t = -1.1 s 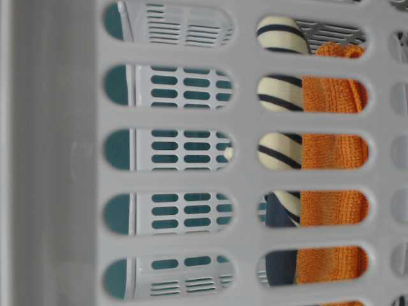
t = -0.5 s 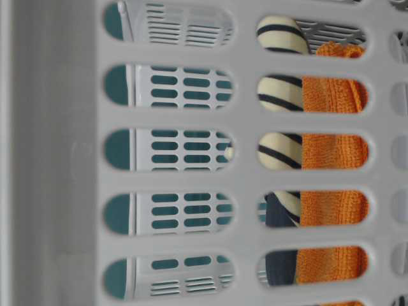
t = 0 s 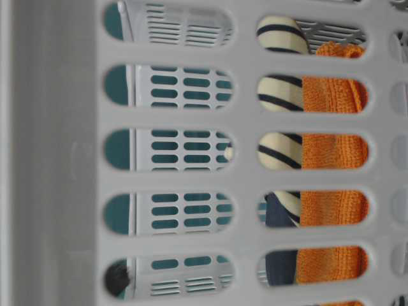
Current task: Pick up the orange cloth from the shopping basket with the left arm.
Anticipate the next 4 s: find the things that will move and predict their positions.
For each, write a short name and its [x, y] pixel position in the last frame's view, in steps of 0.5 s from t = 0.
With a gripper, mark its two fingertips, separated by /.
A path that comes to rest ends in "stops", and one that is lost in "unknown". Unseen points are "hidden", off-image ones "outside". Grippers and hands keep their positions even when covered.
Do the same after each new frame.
black robot gripper: [126, 265]/[130, 279] [245, 185]/[243, 201] [350, 164]/[344, 181] outside outside outside outside outside outside

